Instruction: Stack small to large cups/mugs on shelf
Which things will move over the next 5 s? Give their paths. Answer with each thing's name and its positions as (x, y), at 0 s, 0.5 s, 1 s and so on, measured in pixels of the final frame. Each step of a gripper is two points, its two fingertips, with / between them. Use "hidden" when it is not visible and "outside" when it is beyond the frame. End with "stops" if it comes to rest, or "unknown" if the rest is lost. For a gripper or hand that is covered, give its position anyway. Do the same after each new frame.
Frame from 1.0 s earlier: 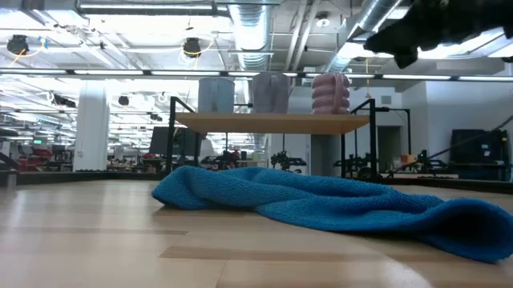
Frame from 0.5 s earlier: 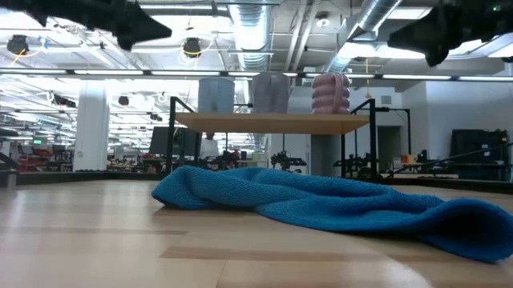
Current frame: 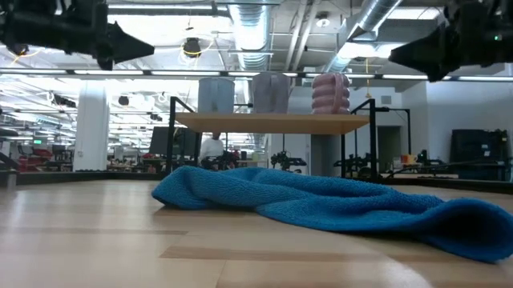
robot's left gripper: (157, 51)/(157, 50) (149, 78)/(150, 77) (148, 92)/(148, 92) (147, 98)/(147, 98) (147, 103)/(148, 103) stops
robot's right gripper: (390, 52)/(388, 57) (395, 64)/(394, 69) (393, 75)/(392, 78) (392, 90)/(396, 92) (391, 94)/(393, 96) stops

